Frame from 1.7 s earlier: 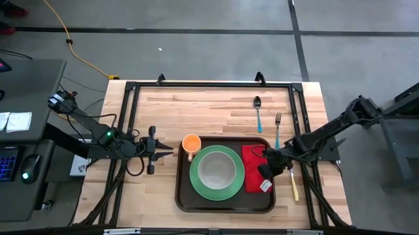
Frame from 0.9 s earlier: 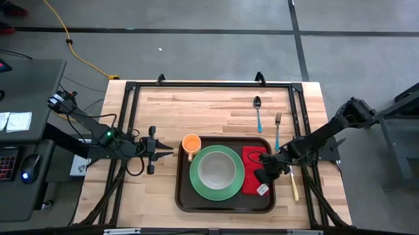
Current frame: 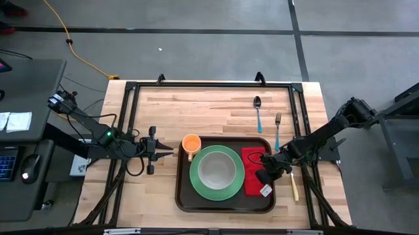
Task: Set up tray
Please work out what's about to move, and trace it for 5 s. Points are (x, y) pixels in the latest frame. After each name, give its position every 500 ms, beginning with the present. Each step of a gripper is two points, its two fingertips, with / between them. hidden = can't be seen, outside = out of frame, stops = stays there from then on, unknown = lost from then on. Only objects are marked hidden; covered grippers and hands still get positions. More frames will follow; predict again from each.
robot's left gripper: (173, 149)/(173, 153) (173, 149)/(173, 153) (173, 149)/(173, 153) (173, 149)/(173, 153) (173, 148)/(173, 153) (167, 140)/(167, 145) (157, 132)/(157, 136) (155, 132)/(155, 136) (151, 127)/(151, 132) (154, 128)/(155, 132) (159, 136)/(159, 141)
robot's right gripper: (264, 184)/(266, 184) (264, 187)/(266, 185) (266, 184)/(268, 183) (266, 182)/(268, 181) (270, 170)/(270, 170) (269, 152)/(269, 152) (269, 136)/(269, 136) (271, 130)/(271, 130) (276, 120)/(276, 120) (273, 111)/(273, 111) (276, 101)/(276, 101)

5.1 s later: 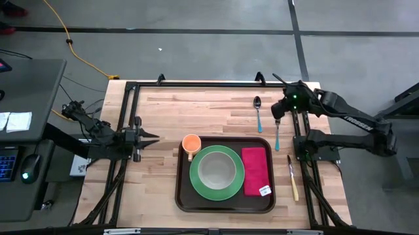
robot's left gripper: (159, 136)/(159, 141) (160, 138)/(160, 142) (163, 137)/(163, 141) (166, 133)/(166, 137) stops
robot's right gripper: (278, 102)/(278, 102) (280, 104)/(280, 104) (282, 102)/(282, 102) (284, 113)/(284, 113) (282, 115)/(283, 115) (280, 118)/(280, 118) (283, 129)/(283, 129) (280, 123)/(281, 123) (273, 125)/(279, 124) (275, 129)/(281, 129) (274, 129)/(278, 129)

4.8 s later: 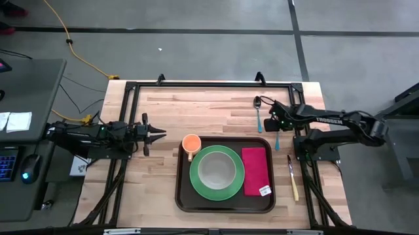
blue-handled fork: (278, 131) (278, 131) (277, 131) (277, 131) (276, 129) (276, 126) (274, 126) (271, 136) (268, 146) (265, 151) (260, 159)
robot's right gripper: (274, 128)/(279, 128) (273, 130)/(278, 129) (274, 130)/(278, 129) (276, 130)/(276, 130) (276, 129)/(276, 129) (274, 124)/(274, 124) (273, 123)/(273, 123) (270, 132)/(270, 132) (267, 141)/(267, 141) (264, 146)/(265, 146) (253, 153)/(253, 153)

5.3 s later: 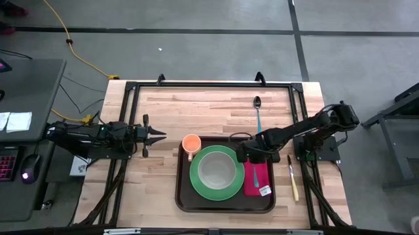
robot's right gripper: (252, 163)/(252, 163) (254, 166)/(254, 166) (255, 165)/(255, 165) (254, 167)/(254, 167) (254, 166)/(254, 166) (254, 168)/(255, 168) (255, 164)/(255, 164) (259, 137)/(259, 137) (262, 121)/(262, 121) (262, 118)/(262, 118) (260, 115)/(261, 115)

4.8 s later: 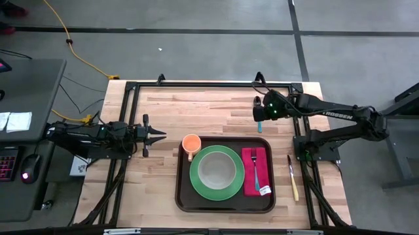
robot's right gripper: (261, 114)/(262, 114) (258, 112)/(259, 112) (256, 106)/(256, 106) (254, 106)/(258, 105) (250, 103)/(254, 102) (252, 105)/(256, 104) (250, 109)/(254, 108) (257, 107)/(261, 106) (258, 97)/(262, 95) (259, 98)/(264, 96) (261, 98)/(267, 97)

